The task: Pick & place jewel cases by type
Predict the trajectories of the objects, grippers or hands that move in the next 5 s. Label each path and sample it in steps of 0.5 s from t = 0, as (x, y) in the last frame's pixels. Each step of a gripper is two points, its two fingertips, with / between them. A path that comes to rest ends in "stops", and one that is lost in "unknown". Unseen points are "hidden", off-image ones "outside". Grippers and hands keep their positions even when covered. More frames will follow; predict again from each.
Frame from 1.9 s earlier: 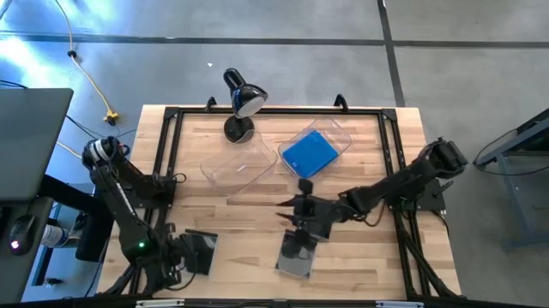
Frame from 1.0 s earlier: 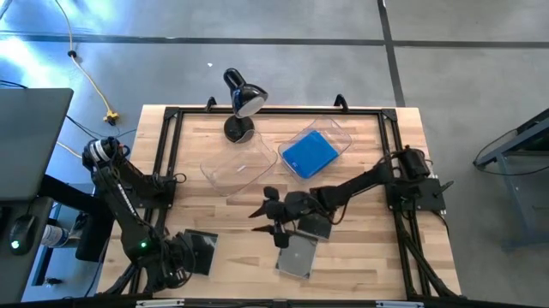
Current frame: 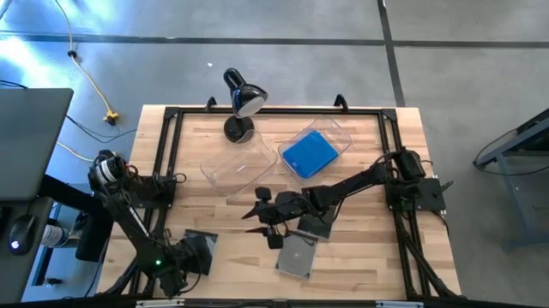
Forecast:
black jewel case: (198, 252) (214, 247) (230, 243) (237, 242) (238, 241) (238, 239) (238, 237) (238, 235) (238, 232) (237, 230) (237, 227)
robot's left gripper: (172, 258)/(172, 258) (191, 255)/(191, 255) (209, 246)/(209, 246) (224, 242)/(224, 242) (231, 265)/(231, 265) (224, 263)/(224, 263) (220, 254)/(220, 254) (218, 251)/(218, 251) (214, 243)/(214, 243) (215, 233)/(215, 233) (219, 231)/(219, 231)
robot's right gripper: (245, 231)/(243, 220) (247, 232)/(245, 220) (250, 229)/(249, 218) (253, 220)/(254, 211) (254, 219)/(255, 210) (254, 218)/(256, 210) (255, 217)/(257, 209) (255, 218)/(257, 210) (254, 221)/(256, 214) (252, 226)/(253, 219) (249, 227)/(249, 219)

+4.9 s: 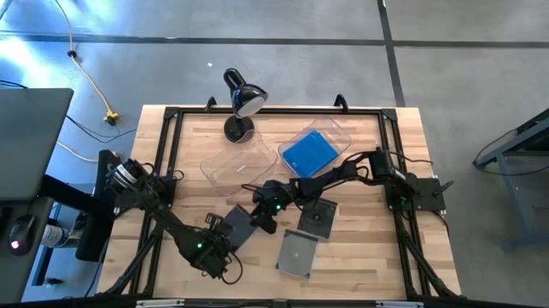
robot's left gripper: (219, 231)/(219, 231) (219, 232)/(219, 232) (217, 232)/(217, 232) (216, 234)/(216, 234) (217, 236)/(217, 236) (220, 233)/(220, 233) (210, 226)/(208, 233) (193, 217)/(193, 225) (208, 223)/(211, 229) (216, 223)/(219, 228) (222, 224)/(225, 228)
robot's right gripper: (249, 227)/(250, 220) (246, 224)/(245, 216) (251, 232)/(251, 224) (255, 231)/(255, 222) (260, 234)/(260, 224) (260, 240)/(259, 230) (259, 233)/(258, 223) (266, 241)/(264, 231) (262, 244)/(259, 234) (260, 238)/(257, 228) (260, 239)/(257, 229)

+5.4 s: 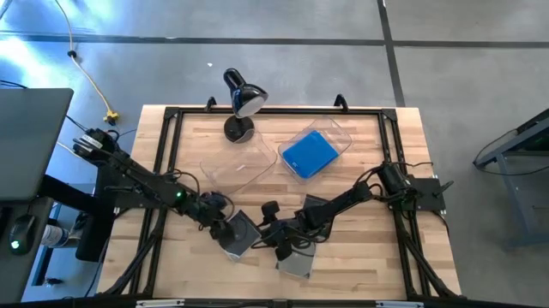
gray reflective jewel case: (297, 254) (297, 254) (298, 258) (298, 259) (298, 261) (297, 262) (296, 263) (294, 264) (282, 252) stops
robot's left gripper: (225, 217)/(228, 224) (224, 224)/(226, 230) (230, 228)/(232, 235) (232, 226)/(233, 233) (233, 225)/(234, 232) (236, 224)/(237, 231) (238, 223)/(240, 229) (239, 221)/(242, 226) (241, 223)/(243, 227) (239, 223)/(239, 224) (239, 223)/(239, 223)
robot's right gripper: (261, 238)/(258, 228) (261, 238)/(258, 228) (262, 236)/(258, 226) (262, 233)/(260, 224) (260, 234)/(258, 224) (257, 238)/(255, 228) (255, 237)/(253, 227) (255, 234)/(254, 226) (253, 223)/(253, 216) stops

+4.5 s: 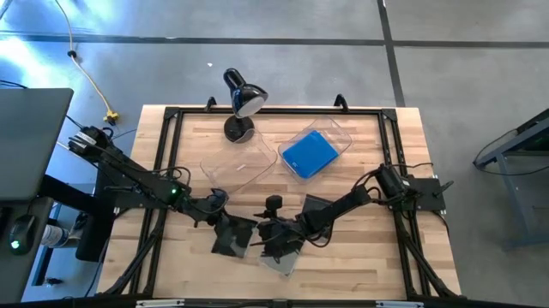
black jewel case: (234, 236) (234, 236) (237, 234) (242, 230) (249, 221) (248, 189) (240, 162) (230, 166) (230, 173) stops
robot's left gripper: (239, 223)/(239, 224) (239, 223)/(239, 223) (241, 222)/(241, 223) (245, 218)/(245, 219) (248, 209)/(248, 210) (249, 180)/(249, 182) (242, 150)/(242, 152) (237, 156)/(237, 158) (242, 166)/(242, 167) (241, 166)/(242, 170) (236, 164)/(237, 169)
robot's right gripper: (254, 223)/(254, 215) (255, 221)/(255, 214) (260, 222)/(261, 214) (267, 216)/(269, 209) (274, 221)/(277, 212) (280, 227)/(283, 218) stops

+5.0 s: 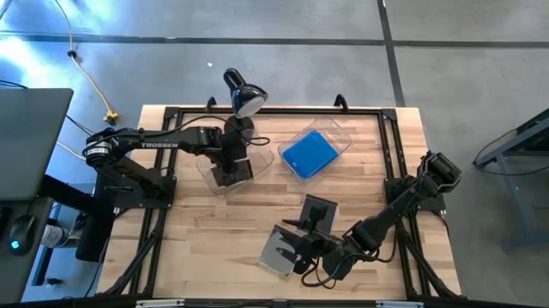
robot's left gripper: (236, 164)/(237, 169) (230, 161)/(232, 166) (228, 158)/(230, 163) (228, 160)/(228, 161) (228, 160)/(230, 166) (226, 157)/(228, 164) (223, 155)/(225, 162) (225, 155)/(227, 162) (228, 152)/(231, 159) (209, 145)/(213, 151) (210, 177)/(212, 183)
robot's right gripper: (280, 230)/(283, 221) (280, 231)/(283, 221) (281, 233)/(284, 223) (281, 233)/(284, 223) (281, 231)/(283, 222) (277, 233)/(279, 224) (277, 234)/(279, 224) (277, 234)/(279, 224) (279, 234)/(280, 224) (295, 228)/(298, 219) (296, 226)/(299, 218)

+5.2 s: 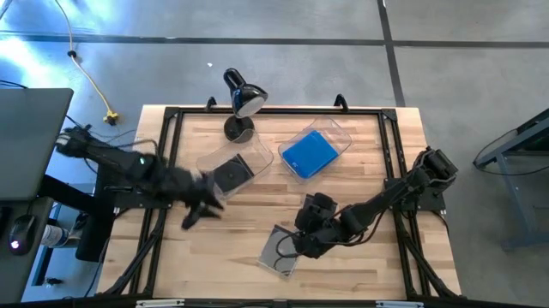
gray reflective jewel case: (281, 252) (281, 252) (281, 252) (281, 252) (281, 252) (280, 252) (278, 246) (281, 245) (285, 240) (289, 236) (289, 237)
robot's left gripper: (224, 210)/(222, 217) (242, 241)/(240, 250) (259, 254)/(257, 263) (264, 258)/(262, 266) (263, 254)/(261, 262) (263, 251)/(260, 259) (262, 249)/(260, 257) (264, 249)/(262, 257) (273, 232)/(271, 240) (284, 218)/(283, 226) (281, 215)/(280, 221)
robot's right gripper: (295, 224)/(298, 216) (286, 229)/(288, 222) (285, 231)/(287, 225) (280, 231)/(282, 225) (282, 235)/(284, 229) (279, 240)/(280, 234) (273, 233)/(274, 227) (276, 234)/(277, 229) (284, 227)/(286, 220) (298, 221)/(300, 215) (305, 221)/(306, 213)

